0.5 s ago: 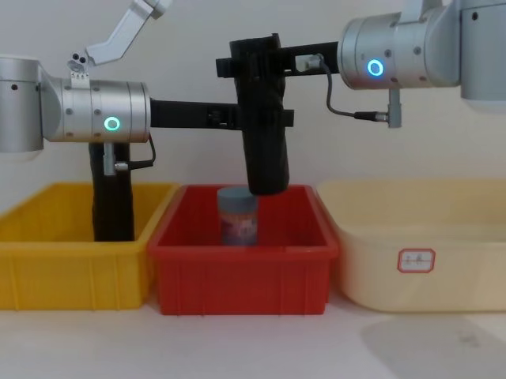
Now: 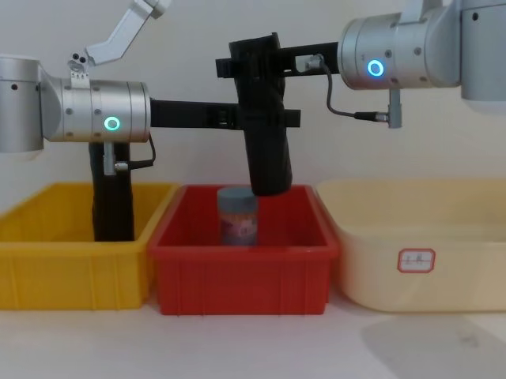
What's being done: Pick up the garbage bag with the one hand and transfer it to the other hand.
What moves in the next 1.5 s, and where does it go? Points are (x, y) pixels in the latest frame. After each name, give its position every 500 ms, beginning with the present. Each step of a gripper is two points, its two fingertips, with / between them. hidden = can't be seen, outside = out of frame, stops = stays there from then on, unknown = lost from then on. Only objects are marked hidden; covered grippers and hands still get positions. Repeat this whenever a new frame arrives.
black garbage bag roll: (263, 114) (289, 103) (344, 86) (410, 179)
robot's right gripper: (219, 66)/(250, 61) (241, 60)/(272, 52) (298, 45)/(331, 32) (334, 36)/(381, 15)

